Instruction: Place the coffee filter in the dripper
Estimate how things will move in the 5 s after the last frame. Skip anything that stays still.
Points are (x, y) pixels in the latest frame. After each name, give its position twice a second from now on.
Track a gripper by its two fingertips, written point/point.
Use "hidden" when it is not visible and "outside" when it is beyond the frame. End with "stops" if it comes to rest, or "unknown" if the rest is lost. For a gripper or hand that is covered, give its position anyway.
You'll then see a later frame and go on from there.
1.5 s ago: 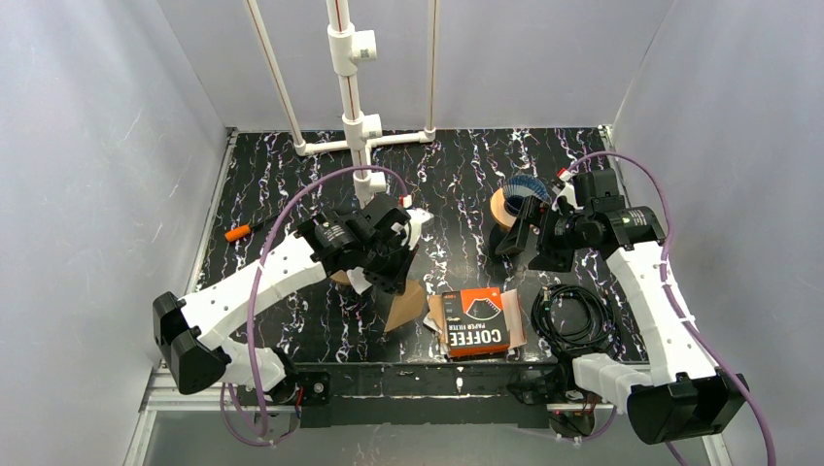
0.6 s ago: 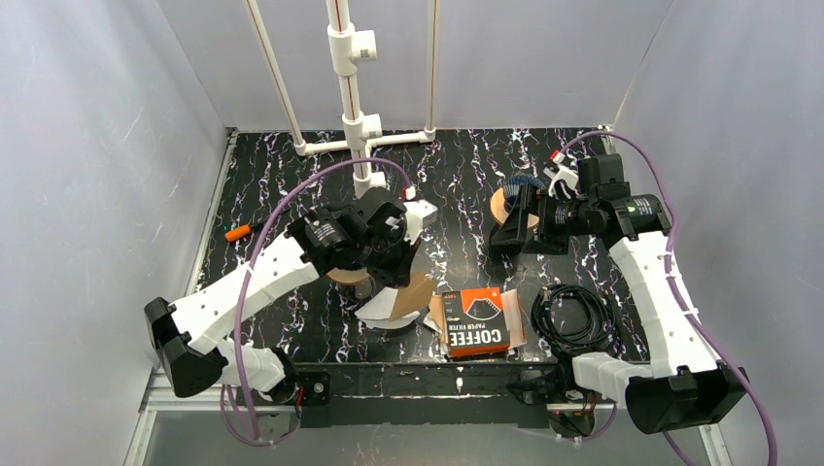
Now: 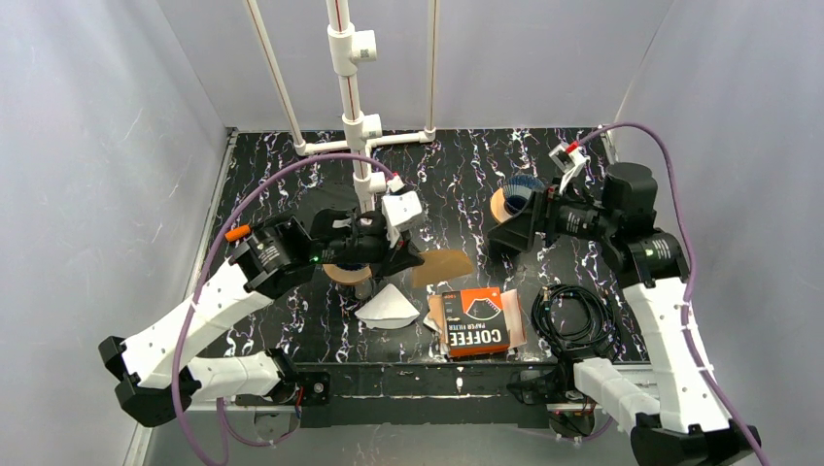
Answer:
brown paper coffee filter: (442, 266) (443, 264) (444, 261) (432, 260) (434, 265) (440, 258) (445, 240) (476, 233) (485, 236) (493, 239) (496, 239)
robot's left gripper: (424, 259)/(425, 261) (427, 258)/(427, 260) (425, 253)/(425, 255) (410, 257)/(410, 259) (413, 260)/(413, 262) (418, 252)/(418, 254) (402, 224)/(417, 269) (412, 272)/(416, 320) (404, 290)/(409, 331) (393, 288)/(398, 323) (390, 304)/(391, 313)
robot's right gripper: (489, 230)/(507, 219) (486, 229)/(497, 205) (461, 243)/(467, 221) (447, 252)/(453, 231) (443, 253)/(448, 233) (439, 255)/(439, 253) (451, 240)/(451, 240) (483, 239)/(483, 239) (497, 242)/(497, 242) stops

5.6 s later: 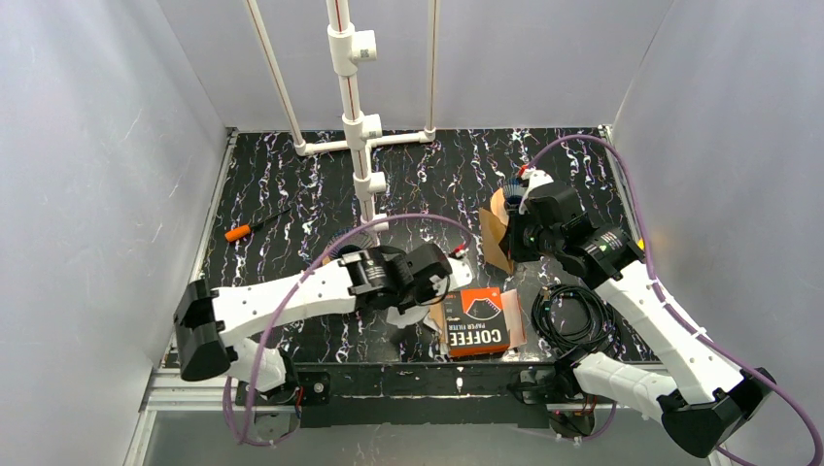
brown paper coffee filter: (496, 239) (491, 237) (487, 237) (485, 237) (485, 237) (485, 237) (485, 234) (483, 232) (481, 231) stops
white paper coffee filter: (408, 309) (416, 265) (384, 253) (364, 251) (355, 248) (350, 246) (347, 252) (344, 257) stops
robot's left gripper: (409, 290)/(409, 291) (417, 254)/(418, 255) (378, 242)/(379, 242) (335, 237)/(336, 237) (341, 243)/(342, 243) (329, 245)/(334, 244) (316, 246)/(344, 240) (311, 244)/(342, 238) (309, 245)/(340, 240) (306, 248)/(331, 244) (304, 252)/(329, 249)
robot's right gripper: (500, 247)/(500, 247) (495, 244)/(495, 244) (490, 242)/(490, 242) (489, 243)/(489, 243) (490, 243)/(490, 243) (490, 243)/(490, 243) (490, 243)/(490, 243) (487, 238)/(487, 238) stops

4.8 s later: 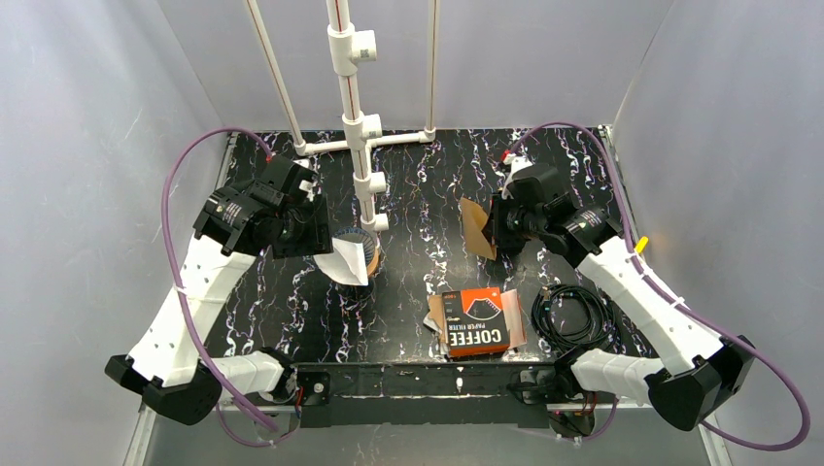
brown paper coffee filter: (478, 229) (477, 223) (477, 216) (479, 211) (490, 209) (509, 206) (506, 211) (502, 200) (501, 191) (506, 186) (510, 181)
robot's left gripper: (304, 252)/(329, 248) (308, 246)/(332, 245) (349, 232)/(370, 241) (403, 233)/(420, 256) (459, 213)/(479, 234) (474, 209)/(503, 216) (485, 200)/(515, 199) (474, 202)/(493, 201) (483, 189)/(487, 188) (500, 180)/(501, 180) (502, 176)/(504, 176)
robot's right gripper: (482, 235)/(482, 235) (480, 228)/(480, 228) (480, 221)/(480, 221) (482, 218)/(482, 218) (490, 215)/(490, 215) (511, 210)/(511, 210) (506, 213)/(506, 213) (506, 205)/(506, 205) (505, 200)/(505, 200) (509, 188)/(526, 191) (525, 181)/(543, 185)

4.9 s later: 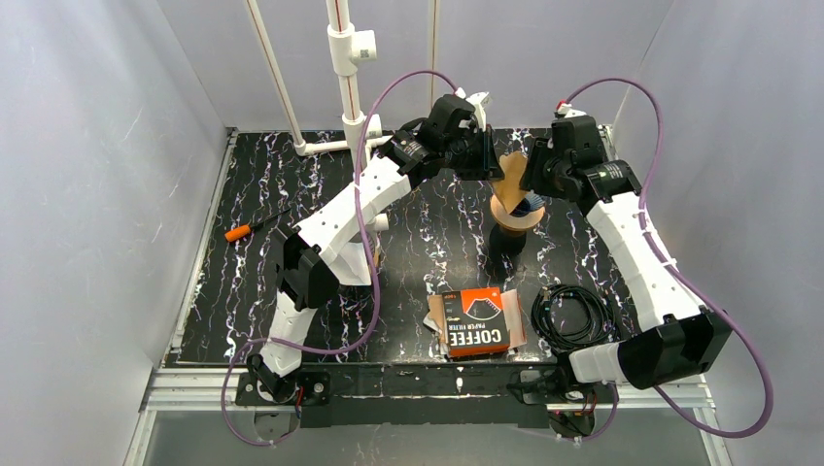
robot's left gripper: (503, 177)/(504, 177) (498, 172)/(500, 173) (505, 168)/(507, 168) (511, 160)/(512, 161) (507, 163)/(509, 163) (505, 170)/(507, 170) (511, 172)/(512, 173) (508, 175)/(509, 175) (504, 175)/(506, 176) (506, 177)/(507, 177) (502, 187)/(504, 187)
robot's right gripper: (523, 182)/(541, 185) (533, 180)/(552, 183) (510, 170)/(533, 175) (517, 171)/(532, 175) (533, 173)/(546, 176) (529, 186)/(551, 192) (525, 186)/(552, 196) (530, 195)/(553, 203) (531, 193)/(557, 203) (530, 188)/(554, 199) (538, 191)/(555, 199)

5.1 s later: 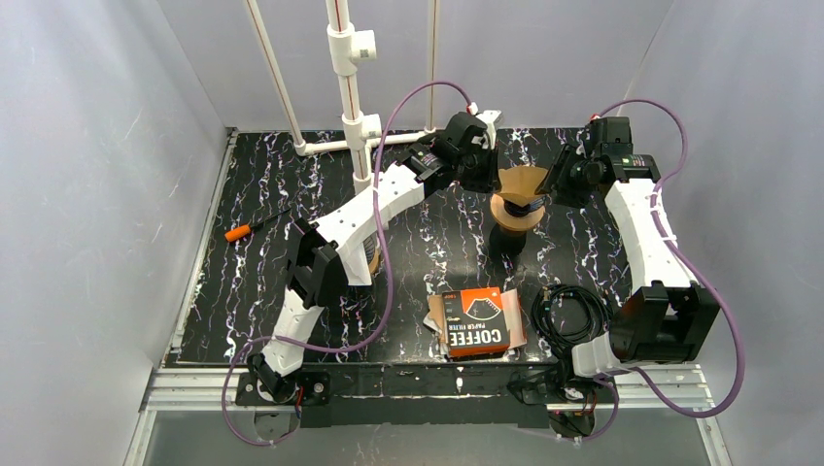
robot's right gripper: (538, 191)/(555, 200) (535, 186)/(552, 197) (534, 188)/(547, 198) (532, 196)/(540, 202) (532, 198)/(536, 202) (525, 193)/(541, 206) (526, 183)/(542, 197) stops

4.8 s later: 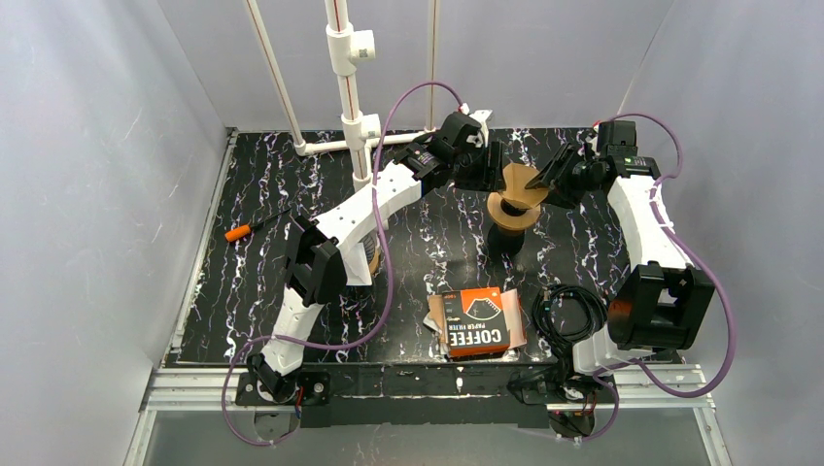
robot's left gripper: (484, 185)/(504, 187) (489, 178)/(510, 180) (487, 181)/(509, 182) (490, 182)/(515, 185) (487, 193)/(507, 196) (488, 190)/(507, 194) (486, 190)/(507, 194) (486, 183)/(512, 188) (489, 172)/(517, 179) (500, 168)/(526, 187) (491, 188)/(509, 227)
robot's right gripper: (528, 186)/(542, 198) (528, 181)/(543, 195) (529, 183)/(547, 199) (517, 191)/(539, 204) (522, 198)/(530, 202) (527, 203)/(531, 204) (520, 199)/(537, 206) (516, 195)/(536, 204) (516, 186)/(541, 198) (526, 175)/(556, 188) (531, 167)/(562, 178)

